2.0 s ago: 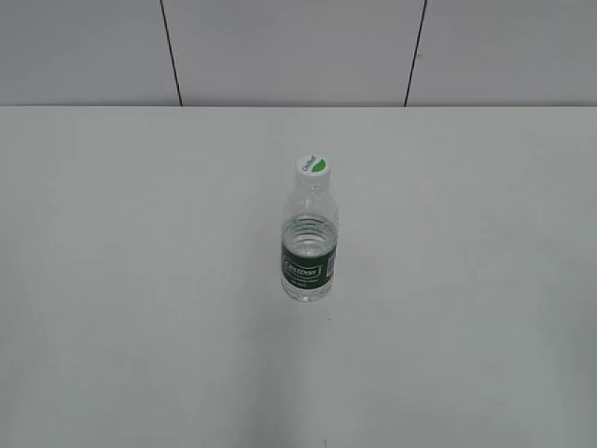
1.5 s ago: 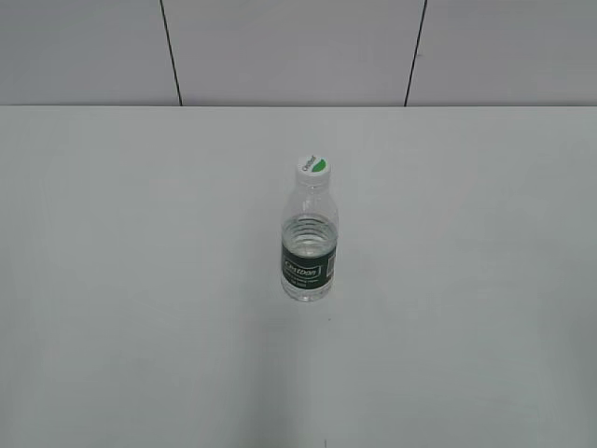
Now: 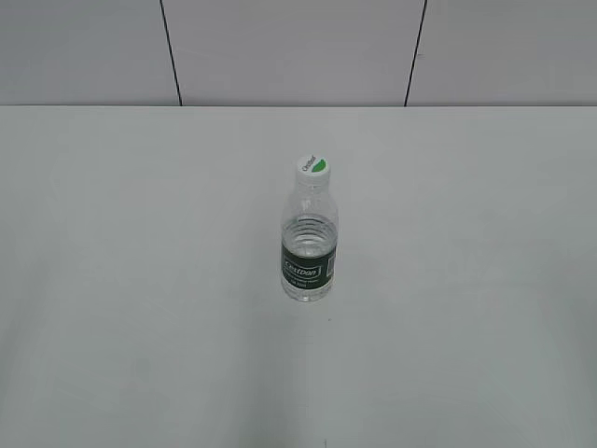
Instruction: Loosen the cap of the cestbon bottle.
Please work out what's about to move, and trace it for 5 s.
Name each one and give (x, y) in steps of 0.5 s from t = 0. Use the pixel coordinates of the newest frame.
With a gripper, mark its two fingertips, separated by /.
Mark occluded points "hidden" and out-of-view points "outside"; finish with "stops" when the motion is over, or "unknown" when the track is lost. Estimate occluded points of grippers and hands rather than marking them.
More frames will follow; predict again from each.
robot's left gripper: outside outside outside (60, 126)/(111, 149) (187, 201)/(214, 233) (227, 224)/(244, 260) (266, 226)/(280, 264) (306, 229)/(322, 267) (329, 230)/(346, 267) (324, 238)/(339, 267) (326, 241)/(338, 265)
robot's right gripper: outside outside outside outside outside (467, 124)/(521, 118) (444, 130)/(495, 123) (441, 128)/(492, 120) (418, 128)/(467, 122) (399, 123)/(447, 117) (340, 145)/(386, 132)

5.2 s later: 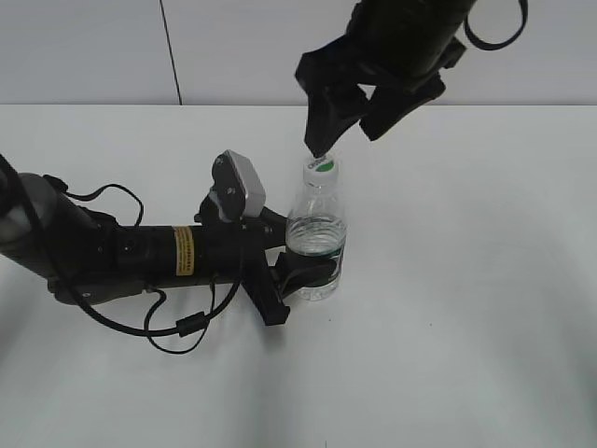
white and green bottle cap: (321, 170) (321, 170) (321, 170) (321, 170) (321, 169) (319, 165) (320, 162) (333, 145) (341, 139) (352, 133) (462, 132)
robot's right gripper: (315, 149)/(360, 133) (306, 175)/(347, 156) (304, 182)/(342, 159) (310, 181)/(335, 166) (320, 185)/(324, 162) (333, 177)/(313, 155) (335, 174)/(313, 153) (345, 158)/(322, 137) (331, 152)/(340, 130) (337, 141)/(363, 130) (446, 131)/(473, 122)

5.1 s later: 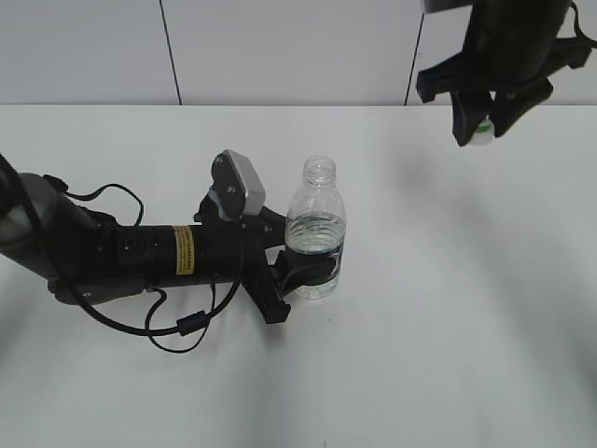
clear Cestbon water bottle with green label: (315, 233) (304, 211) (297, 196) (297, 199) (298, 205) stops
white and green bottle cap: (479, 132) (453, 205) (420, 233) (410, 237) stops
robot's left gripper: (325, 240)/(337, 263) (313, 221)/(328, 241) (307, 199)/(324, 217) (304, 208)/(321, 226) (305, 213)/(328, 239) (259, 215)/(285, 242) (206, 198)/(235, 223) (114, 157)/(156, 178) (27, 84)/(78, 102) outside/(3, 98) outside
robot's right gripper: (461, 144)/(489, 136) (424, 212)/(450, 209) (404, 248)/(428, 246) (395, 241)/(427, 239) (391, 240)/(433, 235) (394, 225)/(437, 220) (402, 203)/(447, 197) (426, 120)/(473, 106) (499, 75)/(553, 57) (569, 63)/outside outside

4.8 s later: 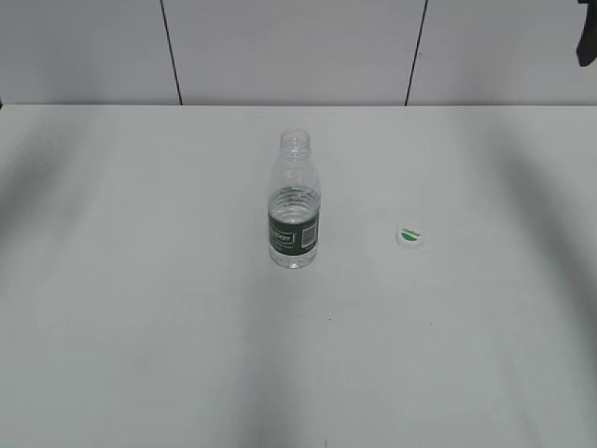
robot's right gripper: (590, 61)/outside outside outside outside stops

